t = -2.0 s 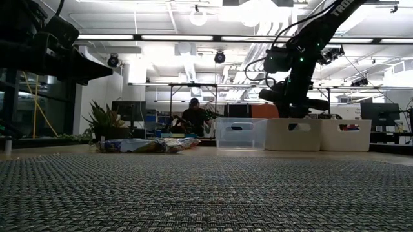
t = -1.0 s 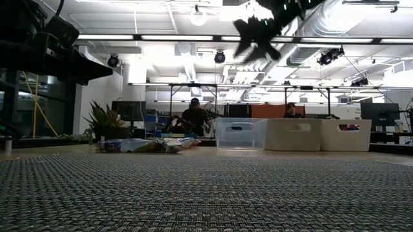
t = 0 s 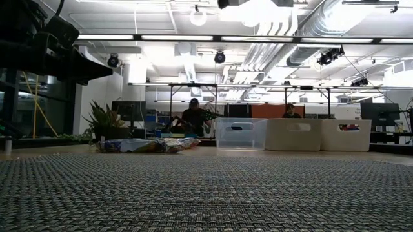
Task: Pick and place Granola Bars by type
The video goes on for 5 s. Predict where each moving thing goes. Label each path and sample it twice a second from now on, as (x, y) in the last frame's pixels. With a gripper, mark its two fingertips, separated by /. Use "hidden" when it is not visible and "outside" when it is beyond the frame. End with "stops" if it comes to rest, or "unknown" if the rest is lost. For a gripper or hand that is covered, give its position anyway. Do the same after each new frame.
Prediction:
robot's right gripper: outside (165, 29)/(175, 36) (162, 94)/(174, 102) (163, 113)/(176, 120) (162, 113)/(183, 122) (155, 131)/(177, 140) (156, 136)/(179, 143) (157, 140)/(177, 145) (160, 155)/(181, 155) (165, 155)/(181, 156) (170, 156)/(179, 156)

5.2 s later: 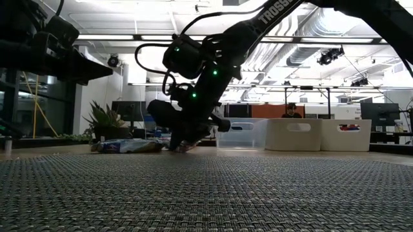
brown and silver wrapped granola bar: (179, 147) (179, 146) (180, 136) (179, 92) hidden hidden hidden (252, 37) (271, 91) (288, 121) (296, 129)
robot's right gripper: (171, 151)/(178, 151) (171, 148)/(177, 148) (170, 147)/(176, 147) (173, 100)/(177, 101) (175, 15)/(179, 19) outside outside (253, 42)/(258, 42) (266, 97)/(270, 97) (280, 129)/(285, 130) (287, 135)/(292, 135)

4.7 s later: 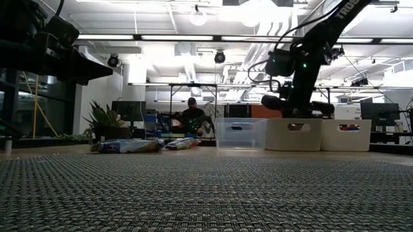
robot's right gripper: (286, 134)/(291, 134) (287, 135)/(292, 135) (285, 135)/(294, 135) (282, 127)/(293, 127) (260, 95)/(269, 95) (227, 48)/(233, 53) (217, 40)/(222, 47) (193, 47)/(198, 52) (185, 77)/(187, 79) (179, 102)/(177, 100) (201, 104)/(201, 98)

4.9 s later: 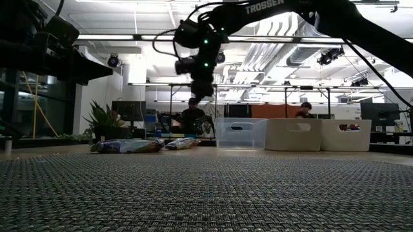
clear plastic bin: (241, 134) (241, 134) (241, 134) (239, 134) (237, 133) (237, 133) (237, 133) (237, 133) (237, 133) (239, 121) (236, 121)
robot's right gripper: (195, 104)/(195, 99) (188, 107)/(186, 102) (184, 111)/(177, 107) (193, 133)/(184, 129) (178, 128)/(169, 123) (166, 123)/(158, 117) (162, 122)/(157, 117) (164, 110)/(175, 113) (166, 111)/(177, 118) (178, 137)/(190, 143) (170, 132)/(183, 139)

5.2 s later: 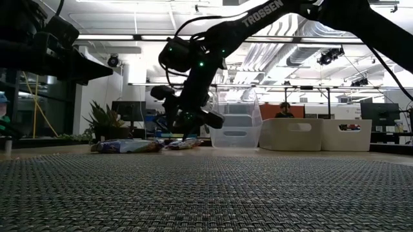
clear plastic bin: (234, 122) (236, 133) stops
robot's right gripper: (169, 131)/(182, 139) (162, 111)/(176, 118) (172, 87)/(177, 88) (214, 106)/(215, 105) (219, 110)/(223, 108) (218, 110)/(221, 110) (220, 113)/(223, 113) (222, 122)/(225, 121) (224, 125)/(228, 125) stops

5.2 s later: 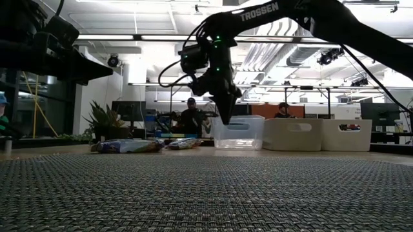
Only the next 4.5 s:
robot's right gripper: (230, 124)/(230, 124) (228, 122)/(228, 122) (233, 120)/(233, 120) (232, 120)/(233, 120) (230, 115)/(233, 115) (226, 71)/(228, 72) (239, 12)/(239, 12) outside outside (332, 23)/(332, 23)

